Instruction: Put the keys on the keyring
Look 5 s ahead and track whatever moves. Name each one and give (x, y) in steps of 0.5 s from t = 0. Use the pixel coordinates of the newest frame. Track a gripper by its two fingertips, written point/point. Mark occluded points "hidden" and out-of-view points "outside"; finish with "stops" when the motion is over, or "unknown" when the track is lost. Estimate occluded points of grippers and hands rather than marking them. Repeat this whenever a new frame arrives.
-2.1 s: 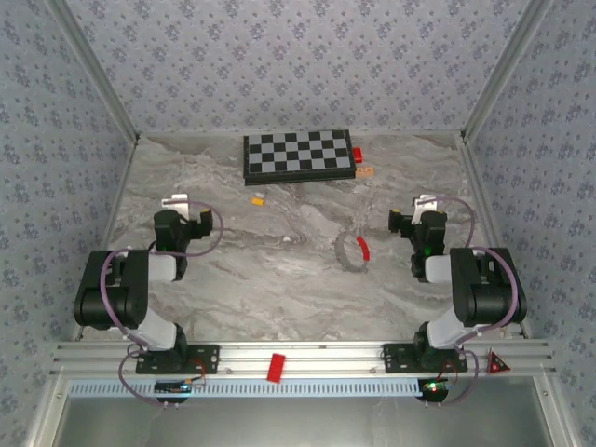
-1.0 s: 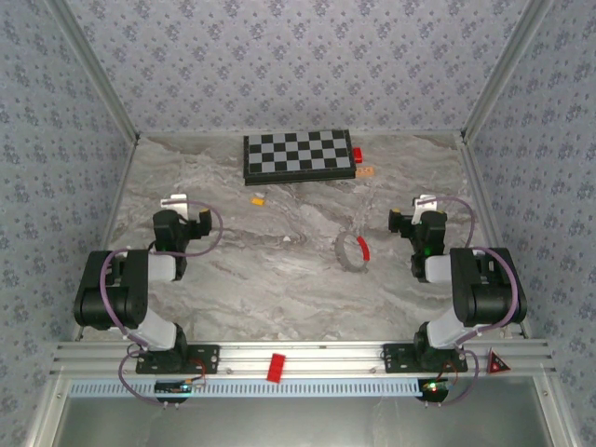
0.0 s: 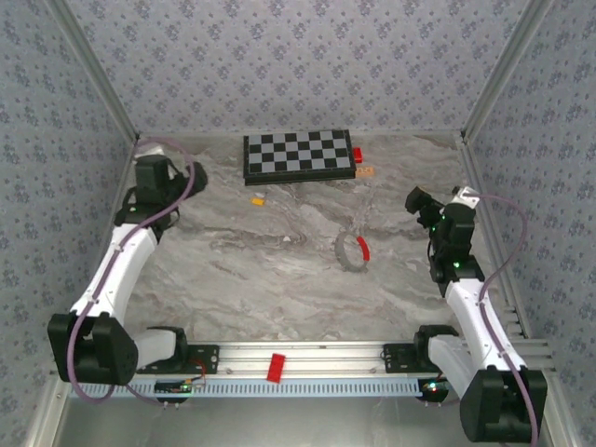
large metal keyring with red grip: (352, 251) (352, 251) (352, 251) (352, 251) (344, 251) (337, 251) stops
robot's left gripper: (163, 186)/(195, 171) (250, 213)/(280, 218) (298, 215)/(317, 222) (307, 216)/(324, 223) (310, 216)/(327, 224) (311, 217)/(325, 223) (314, 217)/(326, 223) (321, 225)/(330, 230) (319, 226)/(328, 232) (314, 231)/(324, 239) (314, 229)/(320, 234)
robot's right gripper: (421, 190)/(449, 207) (384, 219)/(407, 229) (373, 244)/(385, 250) (366, 245)/(375, 251) (352, 239)/(361, 242) (349, 228)/(359, 231) (352, 226)/(363, 229) (353, 228)/(364, 231) stops

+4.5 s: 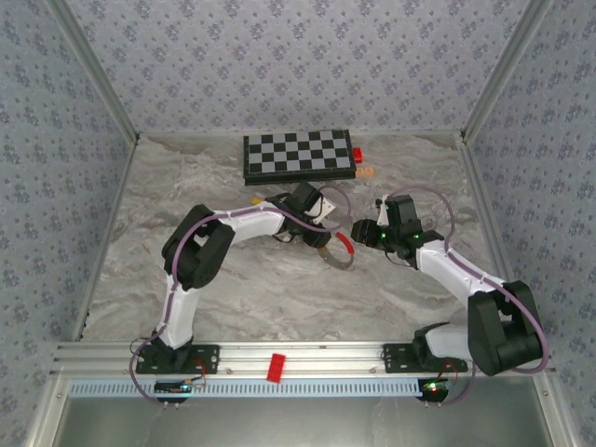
large metal keyring with red grip: (335, 250) (336, 250) (336, 250) (336, 250) (338, 231) (332, 226) (324, 226) (317, 225) (314, 222) stops
robot's left gripper: (314, 231)/(324, 239) (315, 229)/(320, 234) (318, 225)/(323, 229) (320, 222)/(327, 229) (323, 227)/(323, 228) (330, 209)/(331, 210) (324, 204)/(324, 204) stops
robot's right gripper: (354, 231)/(366, 235) (354, 232)/(366, 235) (354, 232)/(366, 235) (354, 232)/(366, 236) (355, 231)/(367, 234) (361, 219)/(373, 220) (343, 224)/(354, 221) (332, 230)/(343, 223) (325, 225)/(339, 217) (324, 220)/(331, 215) (325, 220)/(325, 220)

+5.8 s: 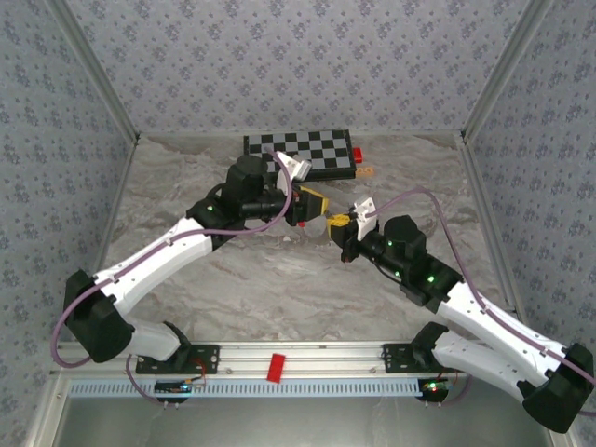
robot's left gripper: (321, 198)/(327, 201) (306, 199)/(311, 202) (314, 205)/(319, 207) (318, 208)/(323, 210) (322, 207)/(324, 208) (324, 205)/(324, 205) (323, 206)/(324, 207) (322, 203)/(323, 203) (319, 206)/(319, 206) (323, 198)/(324, 199) (324, 193)/(324, 194)
robot's right gripper: (329, 221)/(329, 221) (331, 219)/(331, 219) (331, 220)/(331, 220) (332, 219)/(332, 219) (332, 219)/(332, 219) (332, 220)/(332, 220) (332, 222)/(333, 221) (339, 223)/(348, 217) (352, 200)/(358, 198) (327, 199)/(329, 197) (326, 199)/(328, 196)

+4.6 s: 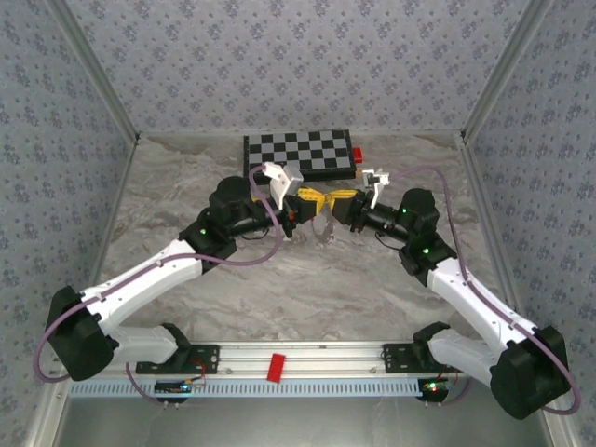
large metal keyring with red grip: (322, 222) (322, 215) (321, 208) (323, 209) (325, 210) (326, 212) (324, 215) (322, 219) (318, 224) stops
robot's left gripper: (323, 197)/(323, 197) (324, 192)/(325, 193) (326, 189)/(326, 189) (327, 190)/(327, 191) (327, 191)/(327, 192) (327, 193)/(327, 193) (325, 191)/(326, 194) (302, 194)/(307, 200) (306, 198)/(310, 205) (312, 202)/(315, 208) (318, 208)/(318, 208)
robot's right gripper: (326, 199)/(328, 197) (327, 199)/(329, 196) (330, 196)/(332, 194) (337, 189)/(339, 187) (338, 189)/(340, 186) (335, 192)/(336, 190) (333, 194)/(333, 194) (330, 194)/(330, 194) (324, 206)/(324, 206) stops

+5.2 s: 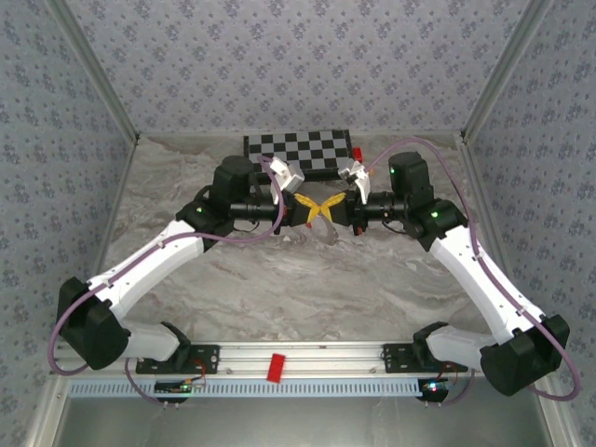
large metal keyring with red grip: (322, 227) (327, 226) (327, 225) (321, 224) (318, 222) (318, 223) (318, 223) (318, 223) (318, 216) (321, 215) (326, 217)
robot's left gripper: (318, 209)/(318, 209) (324, 209)/(325, 210) (325, 206)/(325, 207) (325, 206)/(325, 206) (324, 206)/(325, 206) (324, 204)/(324, 205) (325, 205)/(325, 206) (326, 206)/(327, 206) (323, 195)/(323, 196) stops
robot's right gripper: (321, 210)/(321, 210) (343, 208)/(348, 204) (332, 223)/(340, 214) (329, 224)/(334, 219) (330, 220)/(330, 220) (330, 220)/(330, 220) (329, 222)/(329, 222) (333, 222)/(340, 215) (354, 193)/(359, 189) (333, 195)/(336, 192) (329, 193)/(332, 190)

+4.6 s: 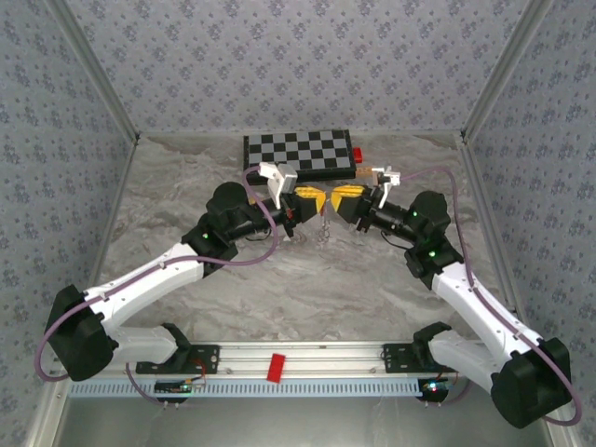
large metal keyring with red grip: (324, 218) (327, 217) (323, 213) (319, 210) (319, 213) (319, 217) (318, 221) (311, 224) (310, 233) stops
robot's left gripper: (323, 194)/(324, 195) (322, 192)/(323, 192) (322, 191)/(323, 192) (322, 192)/(323, 192) (323, 193)/(324, 193) (323, 192)/(323, 193) (311, 189)/(315, 194) (294, 191)/(299, 196) (300, 202)/(304, 207) (305, 211)/(309, 217) (309, 216)/(309, 216)
robot's right gripper: (331, 195)/(334, 192) (329, 193)/(332, 189) (331, 194)/(334, 190) (332, 196)/(335, 193) (327, 198)/(330, 195) (327, 197)/(327, 197) (328, 201)/(328, 201) (318, 206)/(318, 206) (313, 217)/(313, 217) stops

